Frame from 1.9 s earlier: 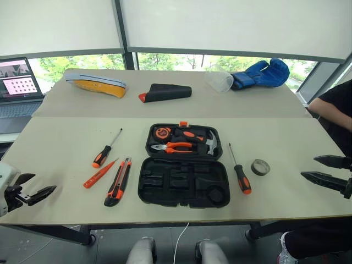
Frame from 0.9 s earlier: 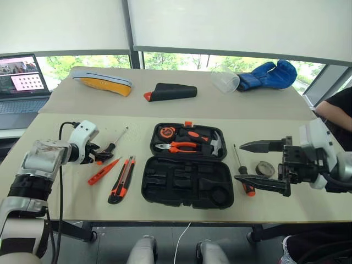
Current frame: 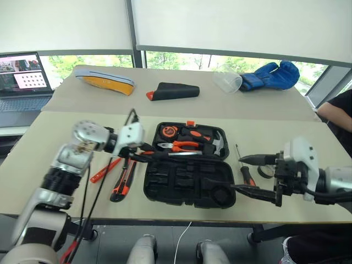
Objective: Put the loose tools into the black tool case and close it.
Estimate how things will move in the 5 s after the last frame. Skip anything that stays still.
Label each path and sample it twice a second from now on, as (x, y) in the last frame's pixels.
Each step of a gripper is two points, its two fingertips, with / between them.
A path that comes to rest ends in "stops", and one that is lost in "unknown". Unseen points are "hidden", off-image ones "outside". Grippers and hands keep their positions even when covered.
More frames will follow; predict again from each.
black and orange screwdriver: (166, 155) (179, 162) (178, 167) (179, 168) (181, 163) stops
left gripper: (158, 151)/(157, 160) (169, 159)/(167, 165) (171, 162)/(169, 168) (172, 163)/(169, 168) (174, 161)/(172, 166) (179, 161)/(177, 165) (181, 160)/(179, 163) (183, 160)/(181, 163) (185, 159)/(184, 163) (186, 160)/(184, 163) (185, 152)/(181, 164)
right gripper: (238, 160)/(230, 186) (241, 164)/(231, 190) (241, 166)/(230, 191) (242, 165)/(230, 190) (243, 163)/(230, 188) (243, 161)/(230, 186) (243, 161)/(230, 185) (244, 159)/(230, 183) (244, 157)/(230, 181) (245, 156)/(230, 179) (247, 165)/(232, 179)

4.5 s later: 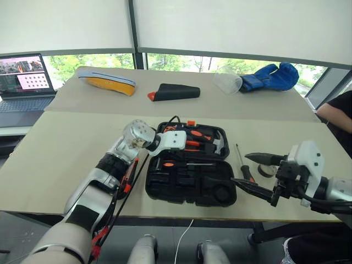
black and orange screwdriver: (184, 164) (182, 164) (181, 164) (180, 164) (179, 164) (179, 164) (179, 164) (178, 164) (178, 164) (176, 164) (172, 164)
black and orange screwdriver: (246, 173) (245, 172) (244, 172) (244, 171) (221, 149) (208, 166) (204, 173) (203, 173) (203, 172) (200, 173) (197, 172)
orange voltage tester pen: (107, 170) (106, 170) (106, 170) (105, 170) (103, 172) (104, 171) (104, 171) (104, 171) (105, 170) (101, 171) (97, 172)
orange and black utility knife: (125, 178) (125, 178) (124, 178) (124, 178) (122, 180) (123, 180) (123, 179) (122, 179) (123, 178) (120, 179) (116, 181)
roll of black tape: (267, 169) (266, 168) (265, 167) (264, 167) hidden hidden hidden hidden hidden (260, 167) hidden
black tool case: (191, 166) (190, 165) (189, 165) (188, 165) (187, 165) (188, 166) (188, 166) (187, 165) (187, 165) (185, 165) (181, 165)
left gripper: (186, 160)/(184, 163) (185, 152)/(181, 164) (183, 144)/(178, 165) (182, 140)/(176, 166) (167, 150)/(160, 176) (160, 153)/(152, 179) (160, 153)/(153, 177) (160, 151)/(155, 177) (160, 151)/(158, 177) (146, 148)/(147, 172) (90, 170)/(100, 185)
right gripper: (245, 156)/(230, 179) (247, 165)/(232, 179) (249, 174)/(233, 180) (249, 177)/(239, 177) (229, 151)/(221, 157) (216, 162)/(213, 174) (211, 162)/(209, 182) (204, 161)/(202, 179) (195, 167)/(194, 175) (190, 160)/(188, 167) (202, 147)/(198, 174)

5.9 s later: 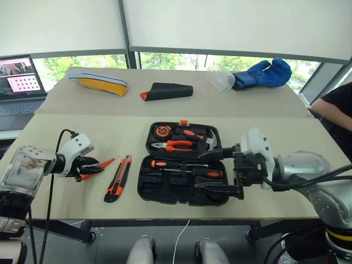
orange voltage tester pen: (98, 169) (142, 165) (161, 171) (167, 174) stops
left gripper: (100, 162)/(105, 169) (139, 160)/(139, 168) (161, 167)/(159, 174) (167, 169)/(165, 176) (172, 166)/(170, 170) (172, 166)/(170, 169) (170, 167)/(168, 170) (171, 168)/(170, 171) (169, 171)/(167, 175) (134, 159)/(142, 169) (101, 157)/(117, 169)
right gripper: (199, 157)/(194, 185) (206, 161)/(201, 189) (210, 163)/(202, 190) (212, 161)/(203, 188) (211, 161)/(203, 188) (211, 161)/(202, 187) (211, 161)/(202, 186) (210, 161)/(201, 186) (210, 160)/(201, 184) (205, 159)/(199, 185) (197, 161)/(195, 190)

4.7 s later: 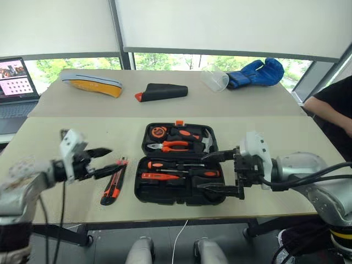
black and orange screwdriver: (172, 165) (178, 163) (176, 165) (178, 165) stops
black and orange screwdriver: (196, 173) (202, 173) (200, 174) (202, 175) stops
orange voltage tester pen: (162, 177) (168, 174) (166, 176) (167, 176) (168, 177) stops
orange and black utility knife: (115, 182) (122, 178) (128, 169) (139, 155) (165, 182) (173, 188) (175, 190) stops
black tool case: (180, 166) (186, 165) (185, 166) (187, 166) stops
left gripper: (112, 151)/(126, 165) (93, 161)/(111, 172) (118, 162)/(130, 172) (134, 151)/(139, 163) (157, 175)/(156, 191) (167, 181)/(164, 194) (169, 186)/(167, 194) (166, 185)/(164, 192) (163, 184)/(161, 189) (180, 183)/(178, 187) (178, 185)/(175, 189)
right gripper: (201, 159)/(197, 186) (195, 163)/(194, 192) (197, 167)/(194, 197) (199, 171)/(197, 202) (212, 175)/(206, 205) (220, 178)/(211, 206) (221, 176)/(211, 204) (221, 176)/(210, 203) (221, 175)/(210, 202) (220, 175)/(210, 202) (219, 181)/(210, 208)

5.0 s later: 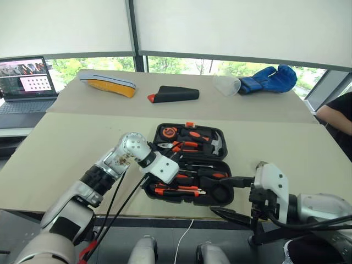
roll of black tape: (265, 169) (265, 169) (265, 169) (265, 169) (261, 167) (257, 168) (259, 168) (262, 168) (229, 180) (222, 187) (221, 190)
left gripper: (178, 185)/(175, 189) (180, 172)/(175, 182) (181, 156)/(176, 173) (183, 140)/(177, 164) (183, 142)/(178, 167) (182, 146)/(176, 171) (183, 147)/(176, 172) (183, 147)/(176, 172) (182, 157)/(171, 182) (173, 160)/(164, 180) (158, 163)/(154, 173)
right gripper: (219, 181)/(210, 208) (230, 178)/(219, 203) (242, 175)/(229, 196) (255, 172)/(240, 190) (269, 163)/(252, 174) (263, 163)/(250, 173) (263, 160)/(248, 172) (261, 165)/(251, 172) (227, 182)/(219, 188) (224, 184)/(218, 190) (229, 175)/(225, 179)

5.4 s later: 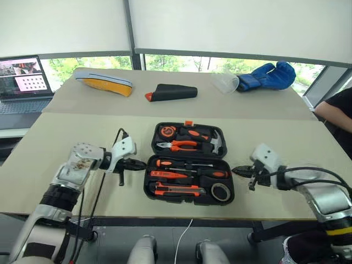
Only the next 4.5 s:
black and orange screwdriver: (180, 164) (182, 166) (182, 169) (181, 172) (181, 171) (183, 160) (185, 144) hidden hidden hidden
black and orange screwdriver: (204, 173) (207, 175) (207, 177) (207, 179) (206, 177) (208, 165) (208, 150) hidden hidden hidden
orange voltage tester pen: (170, 175) (172, 178) (173, 181) (173, 184) (173, 183) (175, 170) (177, 153) hidden hidden hidden
orange and black utility knife: (177, 190) (180, 193) (180, 196) (181, 200) (181, 198) (184, 183) (183, 165) (180, 164) hidden hidden
roll of black tape: (221, 192) (224, 194) (226, 196) (227, 199) (227, 195) (228, 180) (223, 164) (218, 163) hidden hidden
black tool case: (189, 166) (192, 167) (192, 169) (193, 171) (192, 169) (194, 154) (195, 138) (192, 151) (195, 154) (204, 157)
left gripper: (147, 164)/(146, 168) (151, 158)/(150, 162) (154, 149)/(153, 152) (156, 139)/(156, 142) (158, 137)/(158, 140) (157, 126)/(156, 130) (153, 111)/(154, 118) (132, 122)/(142, 136) (159, 125)/(160, 129) (167, 140)/(166, 143)
right gripper: (233, 169)/(232, 171) (231, 163)/(230, 166) (226, 150)/(225, 154) (221, 137)/(220, 141) (220, 140)/(219, 143) (226, 129)/(225, 133) (239, 120)/(236, 126) (251, 145)/(239, 157) (223, 180)/(220, 184) (227, 177)/(226, 180)

